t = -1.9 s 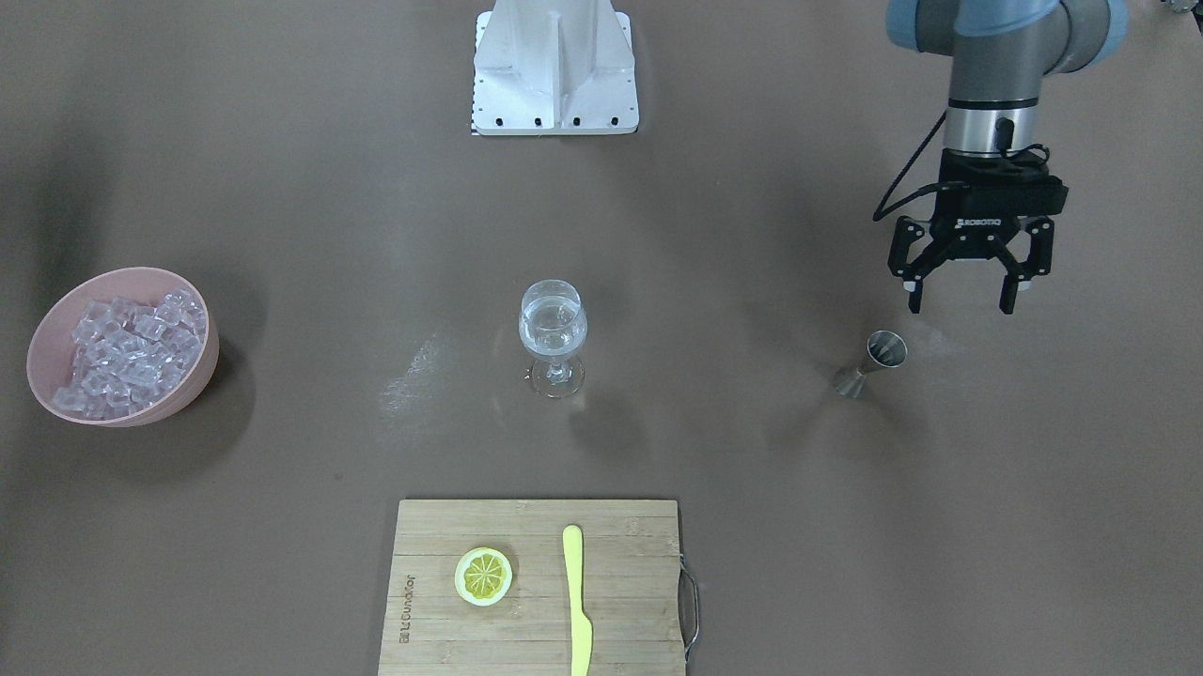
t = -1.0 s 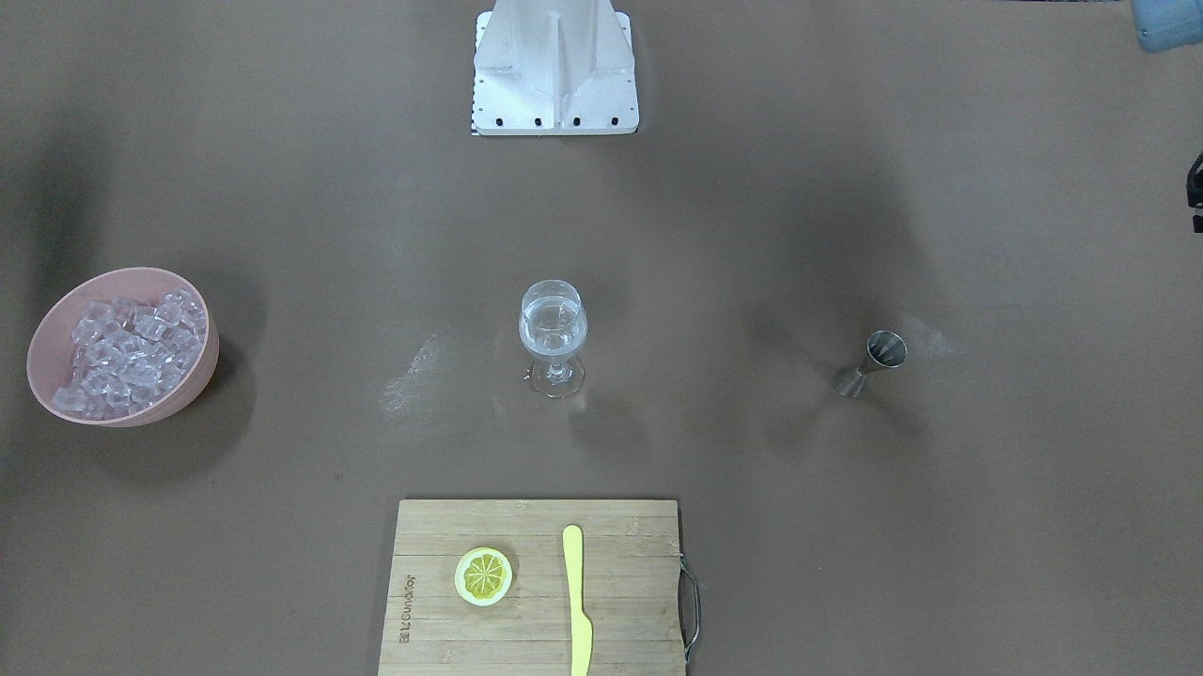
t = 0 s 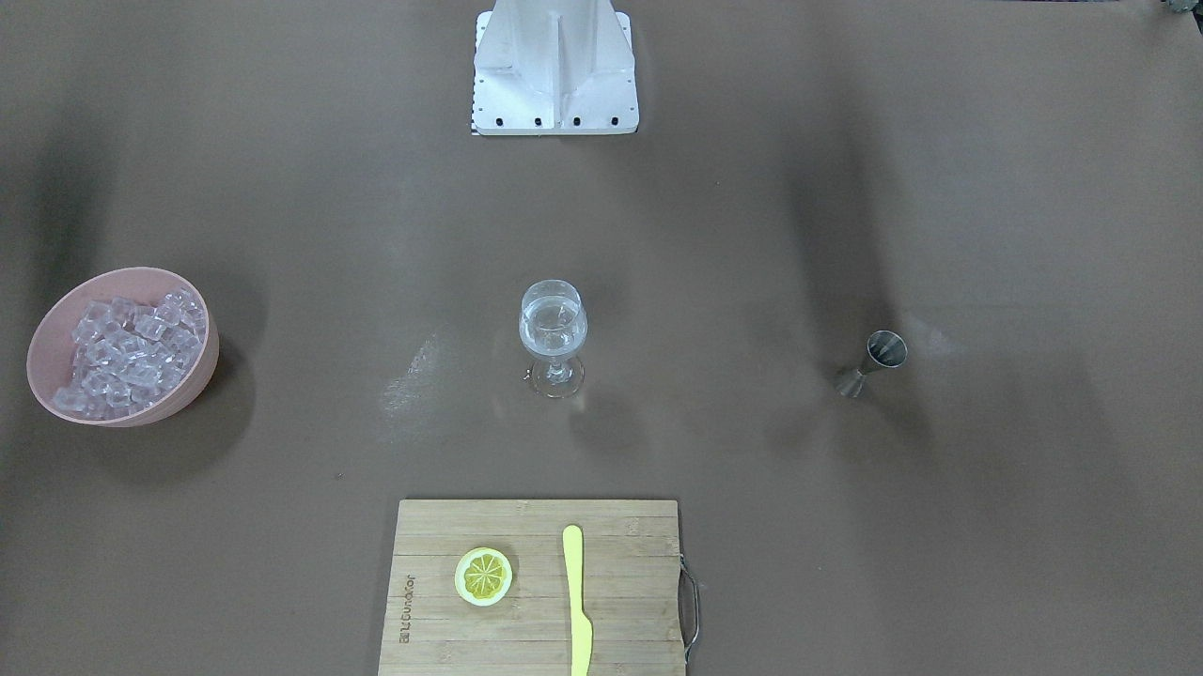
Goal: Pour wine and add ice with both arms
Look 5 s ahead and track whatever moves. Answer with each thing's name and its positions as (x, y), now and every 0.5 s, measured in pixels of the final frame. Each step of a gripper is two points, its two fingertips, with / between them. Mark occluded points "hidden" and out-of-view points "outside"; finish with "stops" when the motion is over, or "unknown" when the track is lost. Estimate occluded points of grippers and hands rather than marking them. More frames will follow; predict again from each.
clear ice cube: (126, 340) (126, 340) (126, 340) (126, 340) (126, 340) (126, 340) (126, 340) (132, 338) (181, 325) (230, 312) (307, 293)
robot's right gripper: outside outside (66, 337)/outside (160, 338)/(77, 335) (165, 338)/(91, 338) (154, 342)/(106, 344) (155, 342)/(117, 343) (154, 342)/(119, 343) (150, 340)/(127, 341) (177, 299)/(154, 302) (344, 289)/(321, 296)

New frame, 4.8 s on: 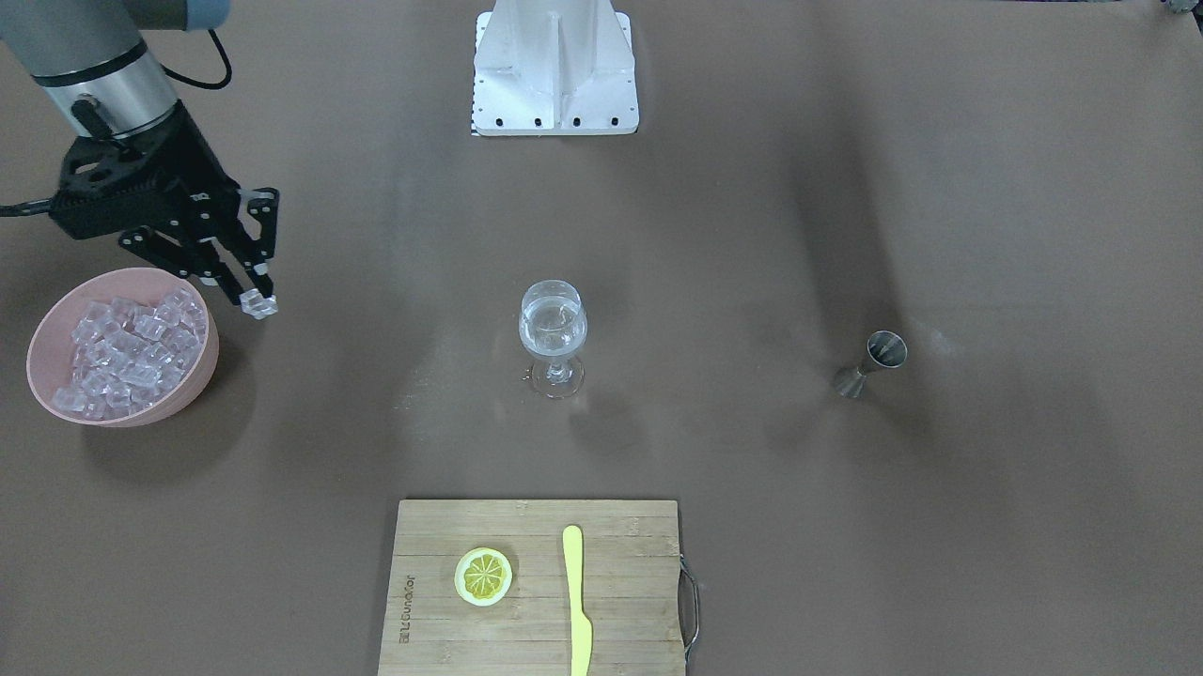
clear ice cube: (259, 304) (382, 275) (496, 249) (524, 264) (533, 271) (542, 280) (550, 313) (553, 323) stops
robot's right gripper: (267, 294)/(243, 300) (426, 264)/(403, 272) (508, 237)/(486, 247) (532, 252)/(510, 261) (543, 267)/(521, 275) (554, 273)/(532, 281) (567, 282)/(543, 291) (582, 269)/(518, 292) (458, 315)/(369, 328) (199, 393)/(97, 405) outside

